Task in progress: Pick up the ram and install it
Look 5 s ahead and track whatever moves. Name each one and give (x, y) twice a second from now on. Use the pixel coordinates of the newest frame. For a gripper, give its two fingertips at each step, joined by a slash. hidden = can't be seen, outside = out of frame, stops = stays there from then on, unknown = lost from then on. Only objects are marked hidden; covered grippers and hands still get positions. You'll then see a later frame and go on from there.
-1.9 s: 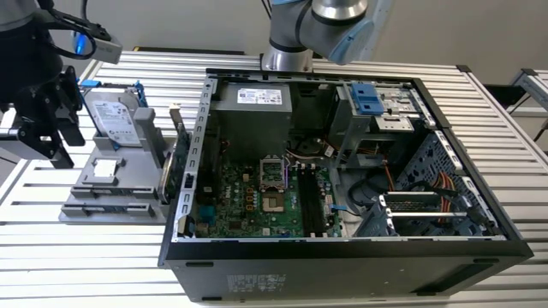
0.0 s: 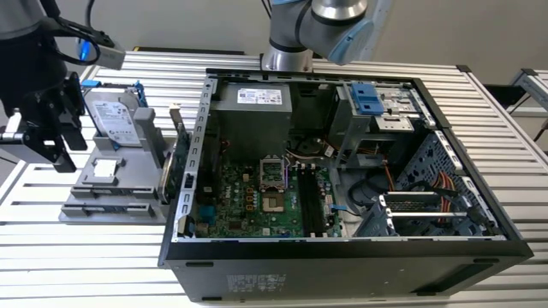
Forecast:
gripper: (81, 132)/(57, 177) (82, 133)/(57, 178) (82, 134)/(58, 179) (83, 136)/(58, 181) (84, 138)/(60, 182) (86, 141)/(63, 185) (88, 142)/(66, 187) (90, 141)/(69, 186) (92, 138)/(73, 183) stops

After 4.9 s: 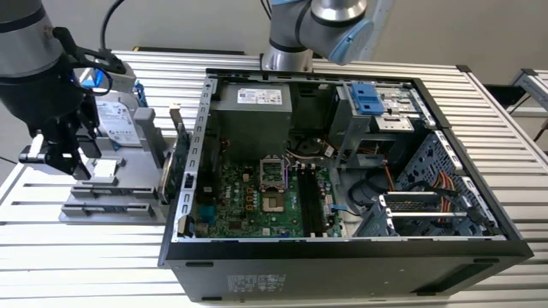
gripper: (96, 141)/(73, 186) (96, 141)/(74, 186) (97, 142)/(75, 188) (99, 145)/(78, 190) (101, 150)/(80, 195) (102, 153)/(81, 198) (104, 156)/(84, 201) (106, 161)/(86, 206) (107, 167)/(87, 213) (107, 173)/(88, 219) (109, 176)/(90, 222)

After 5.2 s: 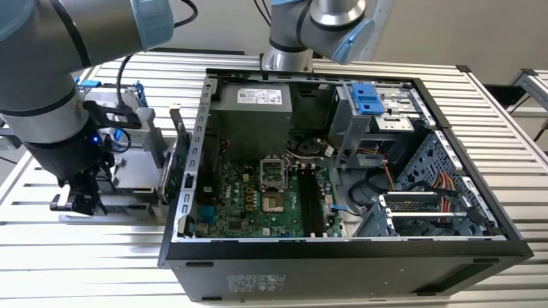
gripper: (110, 177)/(91, 223) (112, 178)/(94, 223) (115, 178)/(97, 222) (116, 180)/(99, 224) (118, 181)/(100, 225) (118, 181)/(100, 225) (118, 182)/(101, 226) (118, 183)/(101, 227) (118, 183)/(101, 227) (112, 208)/(112, 208) (112, 208)/(112, 208)

